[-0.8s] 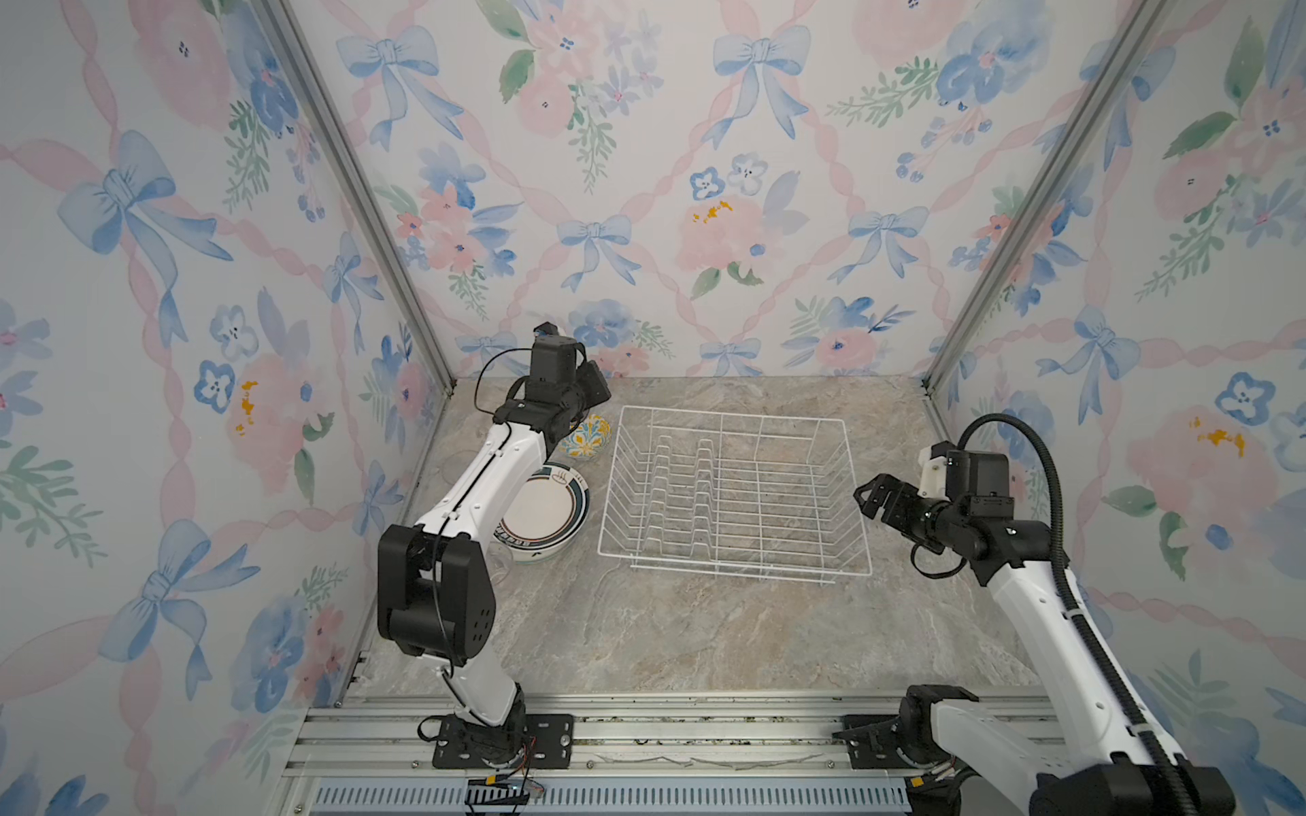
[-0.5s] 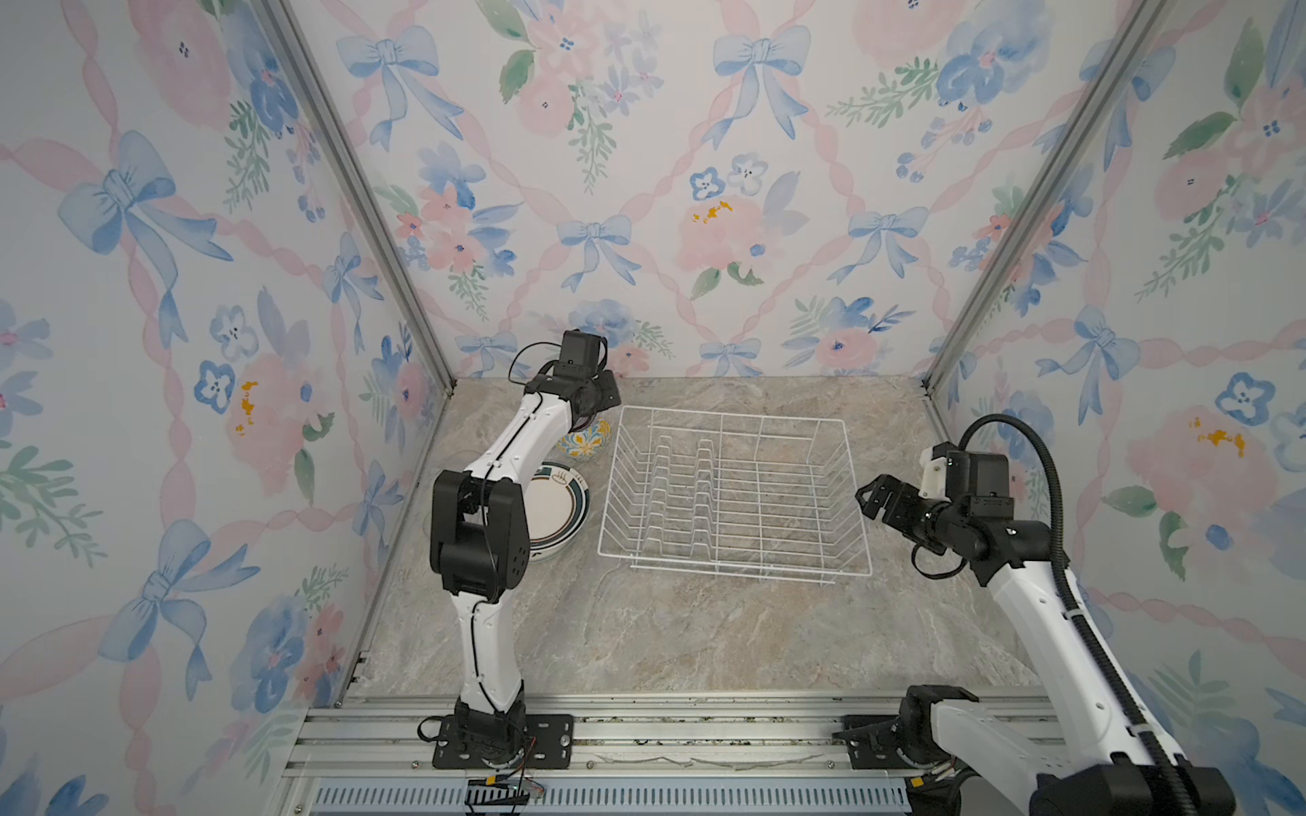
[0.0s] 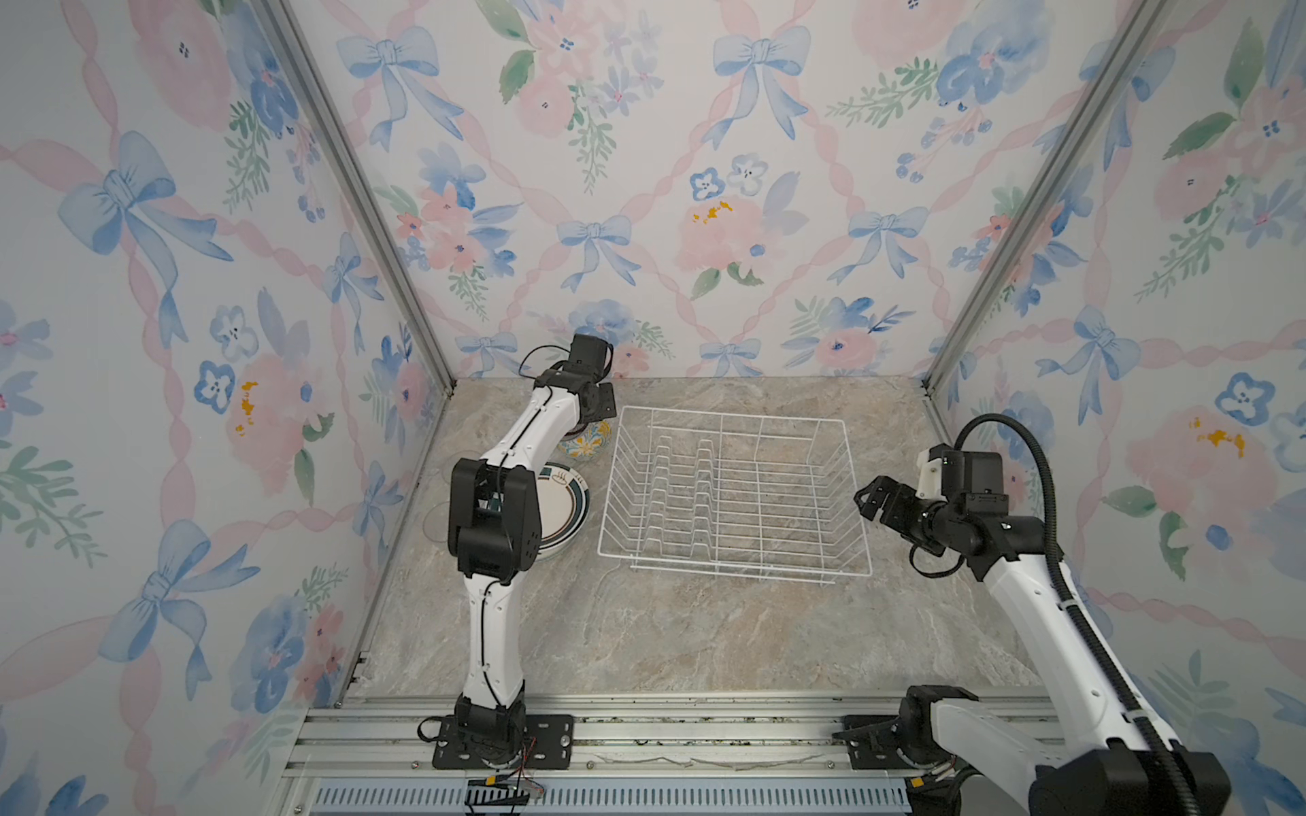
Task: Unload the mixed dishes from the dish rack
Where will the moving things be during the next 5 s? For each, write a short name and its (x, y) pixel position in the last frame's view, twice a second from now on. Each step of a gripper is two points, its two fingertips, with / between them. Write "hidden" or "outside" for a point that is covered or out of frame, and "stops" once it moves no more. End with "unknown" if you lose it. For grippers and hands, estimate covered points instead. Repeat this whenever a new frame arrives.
purple glass bowl: (588, 410) (584, 430) stops
robot's left gripper: (592, 409)/(595, 408) (600, 421)/(603, 421) (602, 426)/(605, 426) (597, 429)/(606, 429) (583, 425)/(611, 425) (570, 420)/(611, 421) (570, 420)/(606, 418) (591, 420)/(600, 419) (603, 429)/(610, 428) (592, 421)/(618, 419) (563, 399)/(611, 391)

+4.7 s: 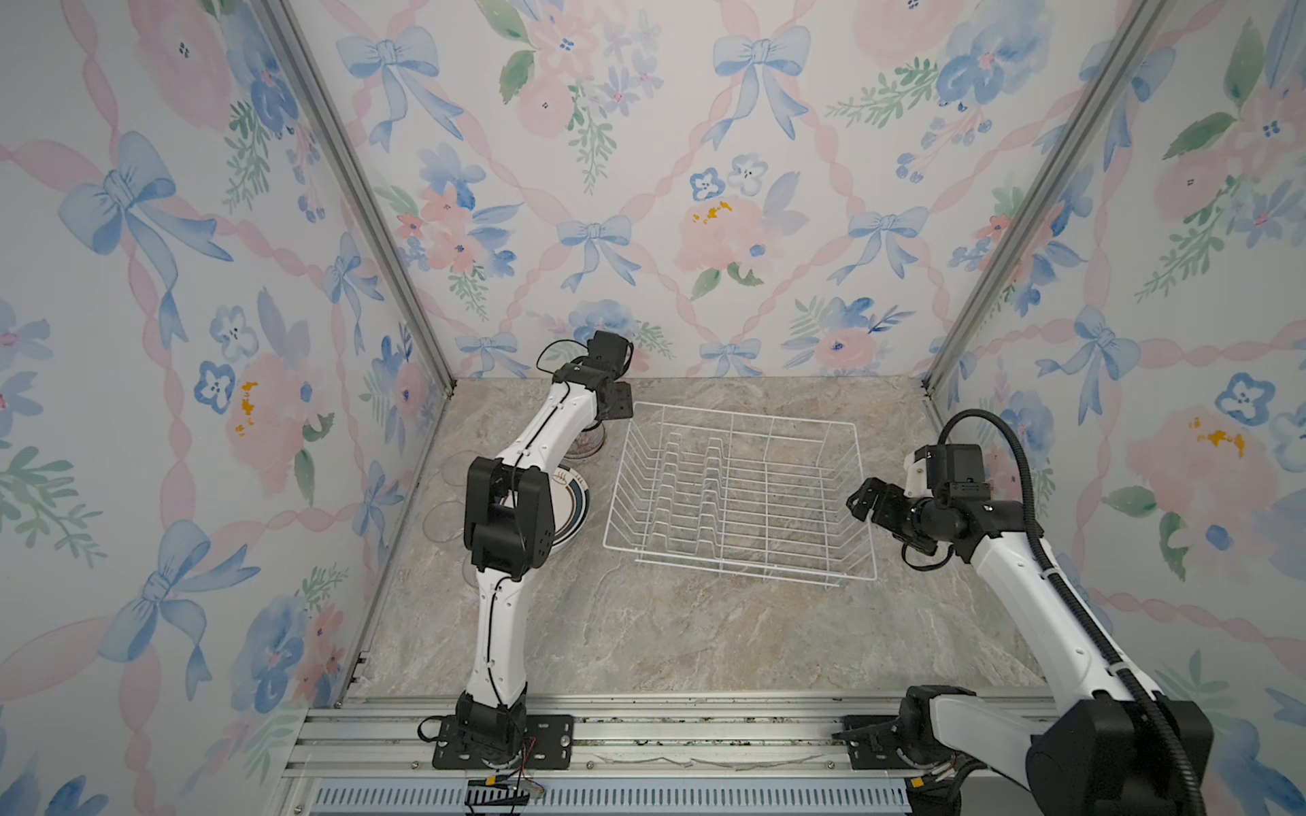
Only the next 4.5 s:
white wire dish rack: (741, 492) (730, 488) (719, 484) stops
robot's left gripper: (585, 408)/(620, 405) (548, 409)/(598, 400) (516, 450)/(564, 433) (499, 460)/(548, 442) (492, 473)/(543, 462) (494, 492)/(546, 485) (495, 494)/(546, 488) (502, 491)/(553, 488) stops
robot's right gripper: (848, 502)/(894, 526) (821, 491)/(865, 511) (789, 476)/(833, 491) (794, 470)/(838, 484) (874, 463)/(927, 484) (901, 484)/(955, 508) (882, 486)/(934, 504) (855, 490)/(908, 499) stops

